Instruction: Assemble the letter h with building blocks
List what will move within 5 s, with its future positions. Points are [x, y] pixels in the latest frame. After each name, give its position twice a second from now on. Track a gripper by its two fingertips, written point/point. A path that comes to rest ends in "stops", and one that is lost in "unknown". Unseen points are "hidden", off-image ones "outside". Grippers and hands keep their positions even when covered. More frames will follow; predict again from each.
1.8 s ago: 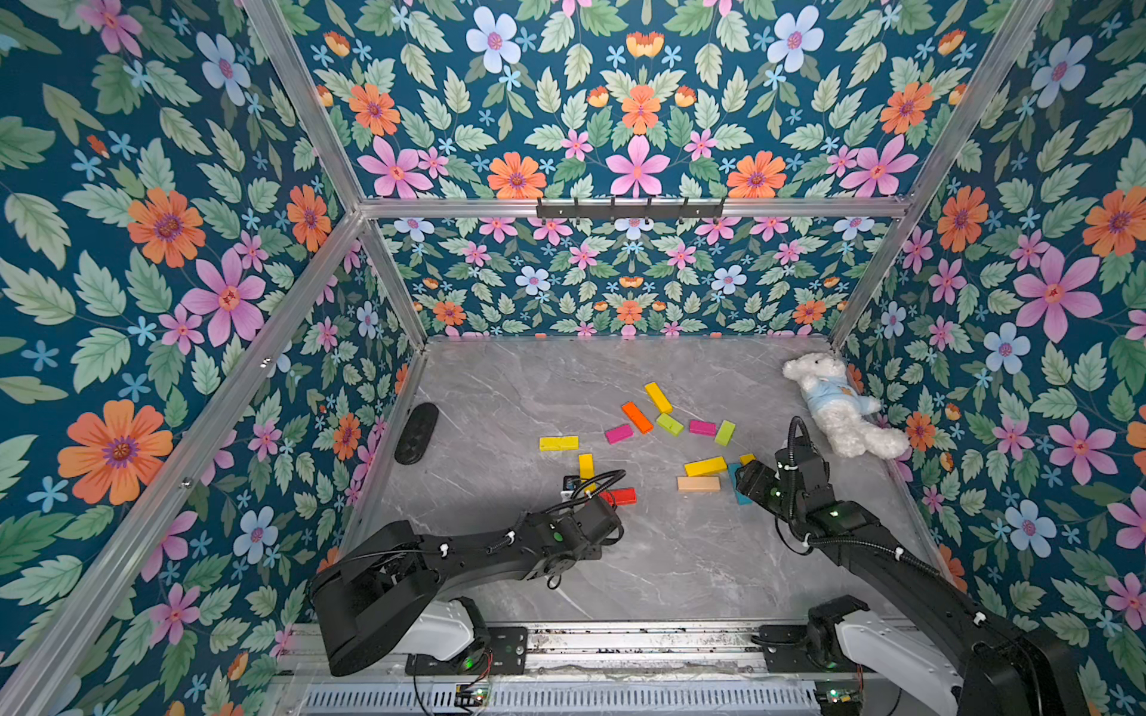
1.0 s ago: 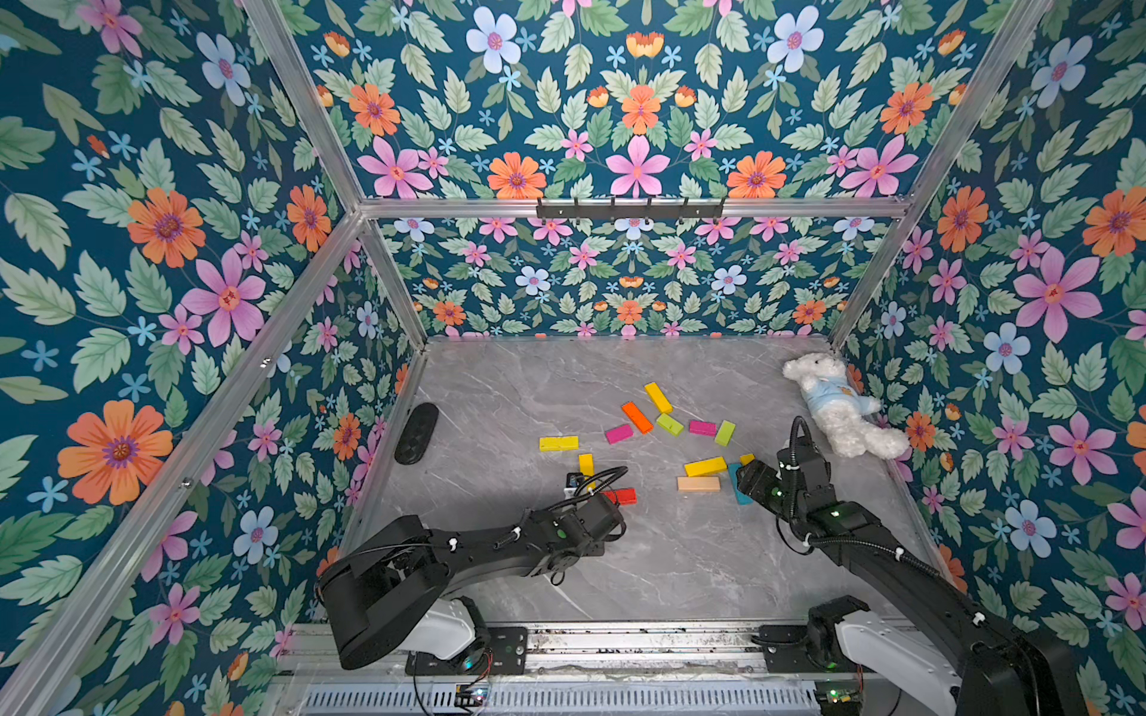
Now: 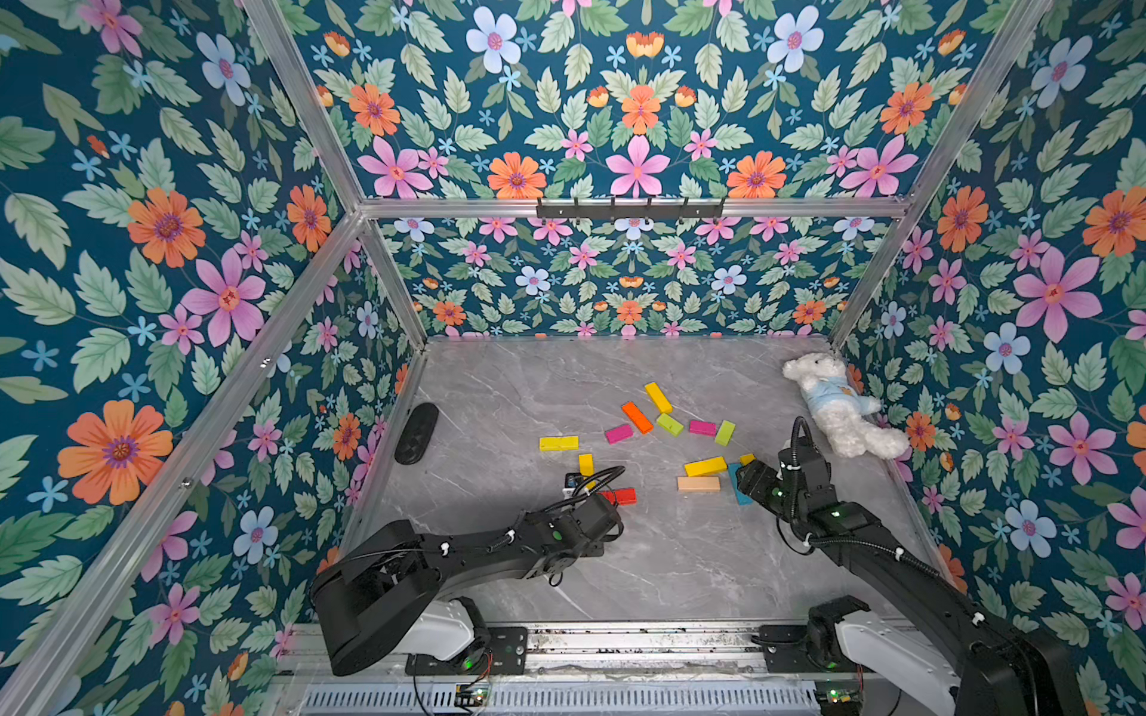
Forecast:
left gripper: [575, 544]/[596, 550] [585, 496]/[600, 521] [571, 469]/[573, 519] [557, 470]/[562, 517] [544, 470]/[550, 516] [530, 471]/[539, 514] [528, 473]/[537, 517] [535, 470]/[543, 516] stops
right gripper: [738, 471]/[743, 492] [738, 471]/[743, 492] [655, 483]/[659, 501] [627, 504]/[637, 516] [598, 525]/[615, 531] [569, 546]/[593, 546] [570, 546]/[594, 546] [572, 547]/[596, 546] [574, 546]/[597, 546] [582, 543]/[606, 543] [591, 540]/[614, 540]

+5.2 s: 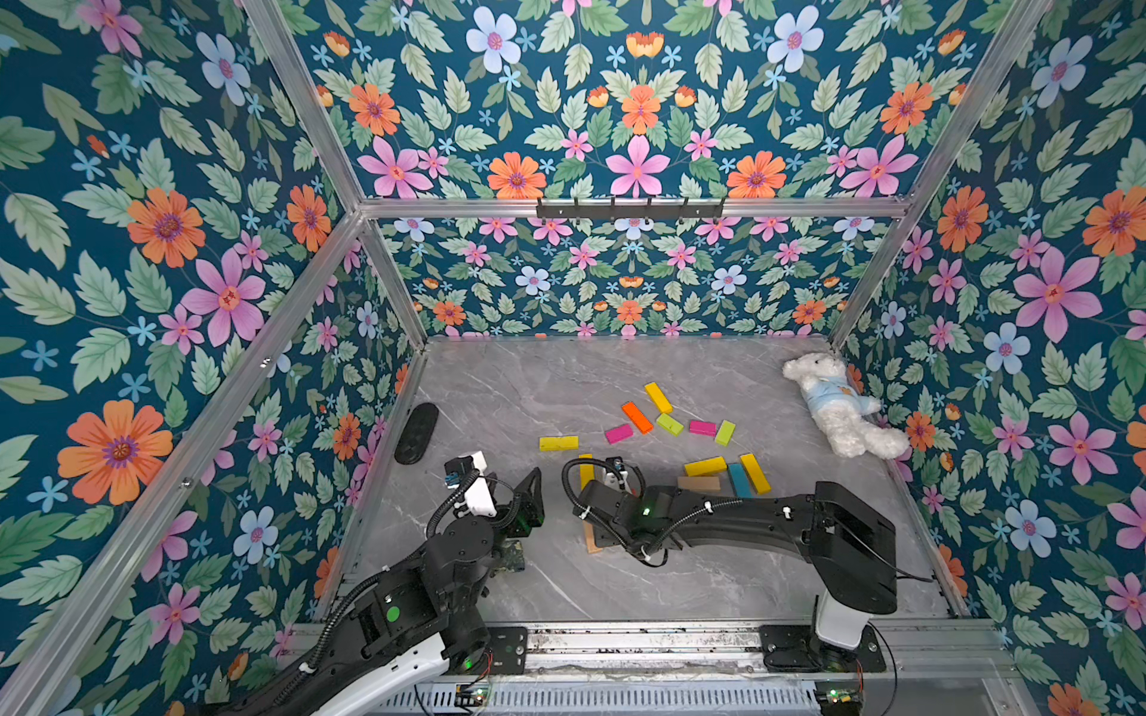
right gripper: [595, 539]/[618, 539] [595, 545]/[617, 544] [595, 550]/[616, 548] [596, 546]/[618, 545] [595, 533]/[616, 531] [588, 532]/[609, 530] [581, 532]/[602, 530] [573, 535]/[595, 531] [566, 537]/[587, 531] [563, 534]/[584, 529] [561, 526]/[582, 522]

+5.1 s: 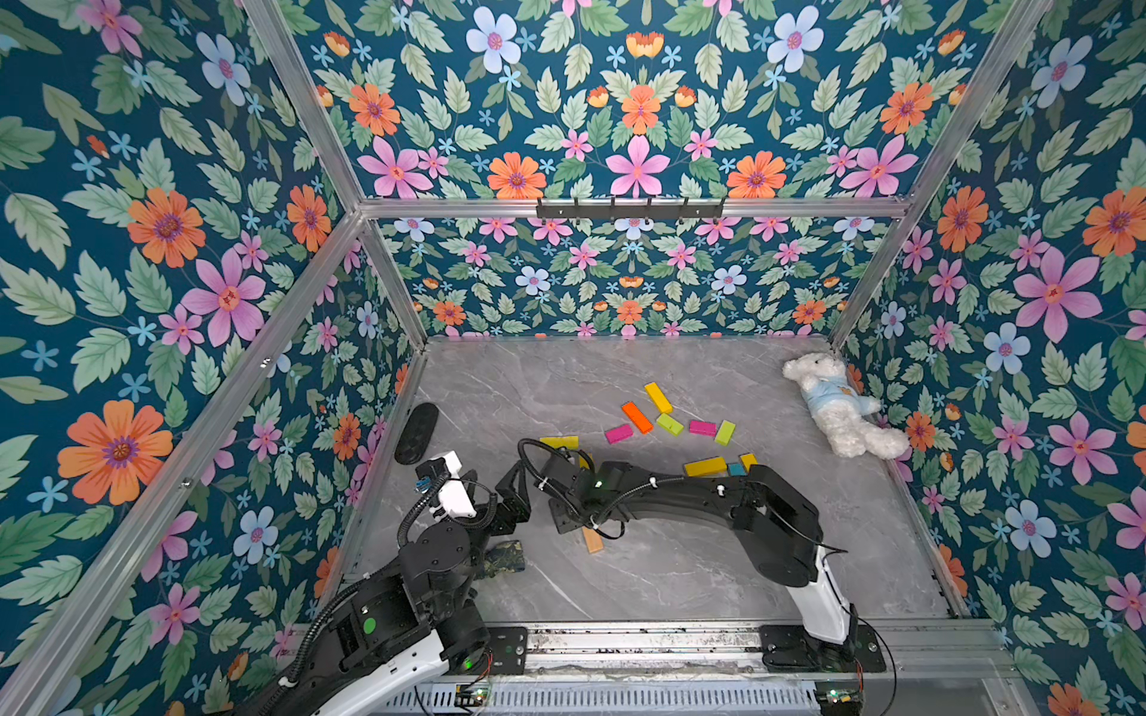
tan wooden block: hidden hidden [698, 483] [698, 483] hidden hidden [698, 481] hidden hidden [664, 551] [657, 548]
left gripper: [523, 460]/[528, 514] [523, 460]/[530, 514] [523, 460]/[530, 514] [524, 461]/[531, 514] [537, 465]/[541, 518] [546, 468]/[549, 521] stops
right gripper: [561, 524]/[582, 521] [592, 532]/[614, 528] [602, 550]/[624, 546] [604, 547]/[625, 543] [653, 498]/[672, 504] [679, 476]/[699, 493] [684, 473]/[707, 492] [672, 509]/[695, 519] [653, 559]/[676, 557] [649, 562]/[674, 558] [643, 557]/[668, 553]

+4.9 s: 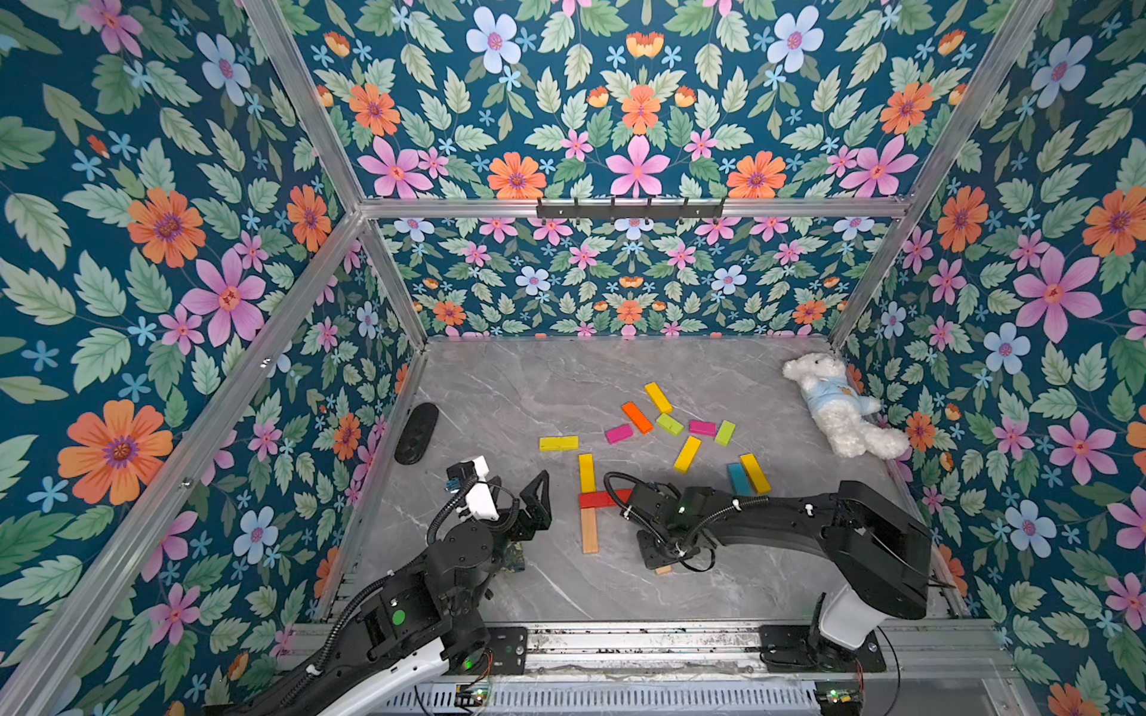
tan wooden block: [661, 551] [641, 537] [639, 533] [637, 530] [635, 529] [634, 527] [634, 524] [634, 524] [634, 524] [634, 524] hidden
right gripper: [646, 560]/[671, 557] [630, 542]/[654, 539] [627, 537]/[651, 535] [624, 533]/[648, 532] [622, 532]/[645, 531] [621, 530]/[645, 528] [620, 528]/[645, 526] [618, 528]/[645, 526] [620, 526]/[645, 524] [627, 525]/[650, 523] [640, 546]/[663, 543]

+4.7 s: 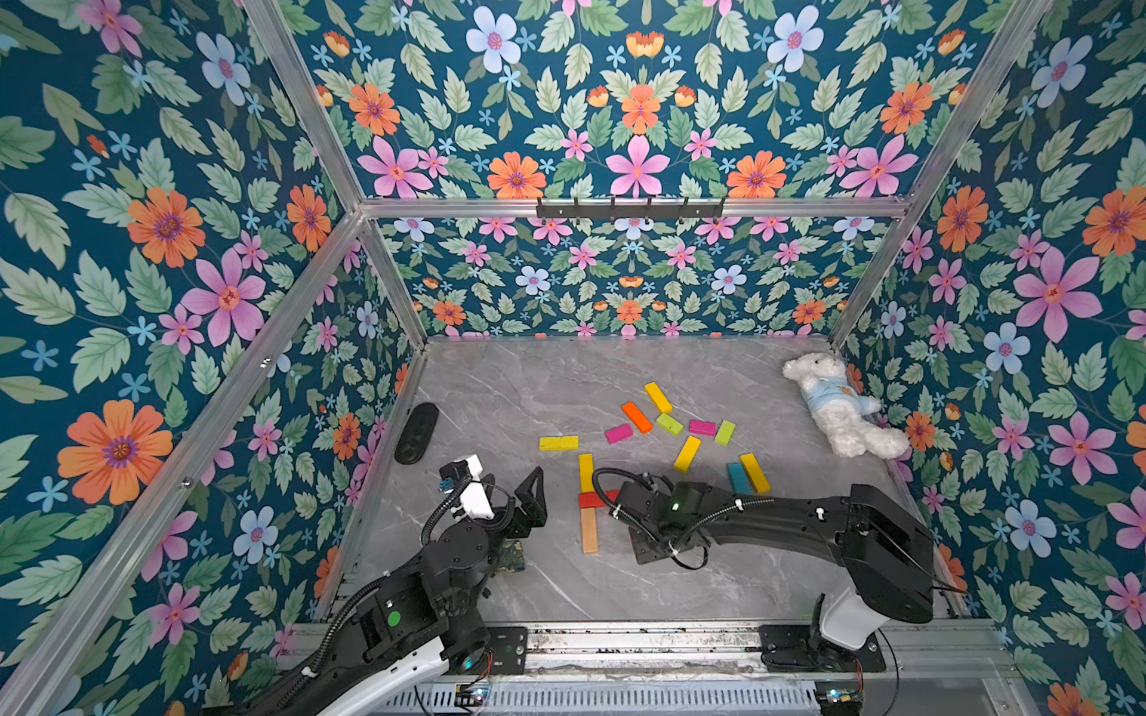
yellow block: [688, 453] [688, 453] [688, 453] [688, 453] [686, 454] [682, 457] [670, 461] [660, 464] stops
right gripper: [639, 555]/[663, 551] [640, 539]/[664, 538] [641, 524]/[666, 524] [662, 479]/[685, 485] [677, 452]/[698, 458] [671, 457]/[692, 459] [659, 462]/[681, 461] [649, 465]/[671, 464] [672, 446]/[693, 449] [679, 425]/[699, 431] [666, 423]/[685, 424]

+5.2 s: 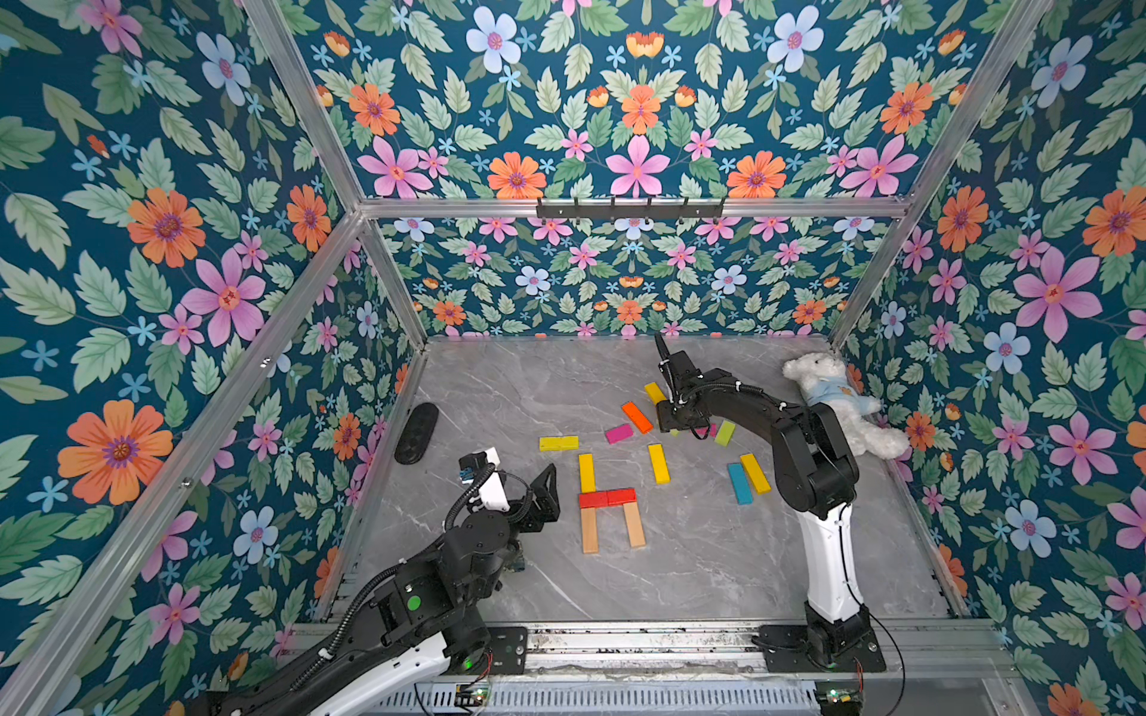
left gripper: [555, 462]/[557, 516] [557, 460]/[561, 513] [567, 465]/[570, 516] [580, 471]/[580, 521] [582, 473]/[580, 521] [584, 473]/[582, 521] [587, 472]/[585, 521] [583, 471]/[582, 521] [582, 471]/[580, 523] [587, 480]/[583, 529] [612, 505]/[602, 546]
right gripper: [661, 426]/[680, 422] [662, 426]/[680, 422] [669, 476]/[688, 473] [677, 539]/[697, 535] [668, 546]/[688, 543] [665, 550]/[685, 548] [678, 539]/[698, 540] [670, 527]/[689, 529] [669, 527]/[688, 526] [665, 507]/[685, 505] [668, 508]/[688, 507]

